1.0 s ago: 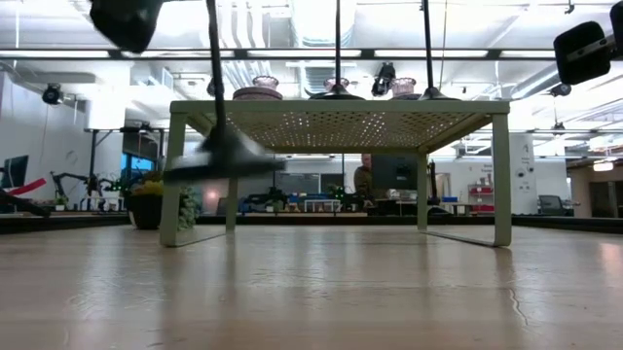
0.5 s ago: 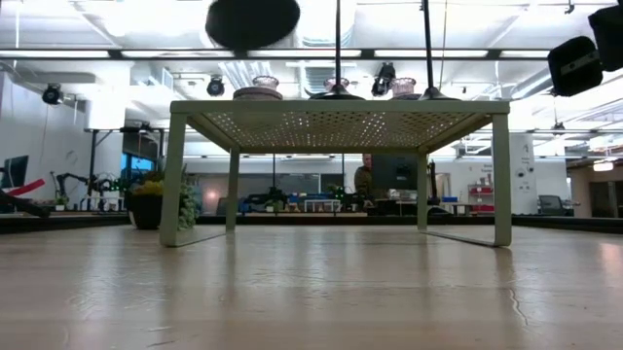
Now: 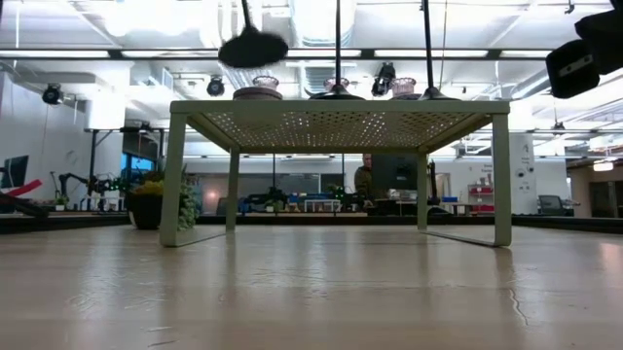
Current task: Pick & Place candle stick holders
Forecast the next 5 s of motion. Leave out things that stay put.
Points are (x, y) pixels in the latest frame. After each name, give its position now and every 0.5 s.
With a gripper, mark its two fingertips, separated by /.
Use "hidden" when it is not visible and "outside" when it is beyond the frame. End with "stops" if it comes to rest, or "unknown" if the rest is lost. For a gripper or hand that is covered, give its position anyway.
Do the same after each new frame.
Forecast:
black candlestick holder: (250, 30) (248, 41) (246, 51) stops
robot's left gripper: outside outside (244, 10)/(245, 8) (245, 14)/(246, 12) (243, 20)/(248, 11) (231, 34)/(235, 12) (195, 52)/(194, 36) (163, 65)/(163, 65) (122, 37)/(121, 37) (114, 54)/(113, 54) (135, 83)/(134, 83)
robot's right gripper: (580, 27)/(580, 27) (580, 27)/(579, 28) (579, 28)/(578, 28) (579, 28)/(578, 28) (578, 28)/(578, 28) (578, 28)/(578, 28) (578, 26)/(578, 26) (568, 15)/(568, 15) (558, 44)/(558, 45) (558, 60)/(558, 60) (559, 62)/(559, 62)

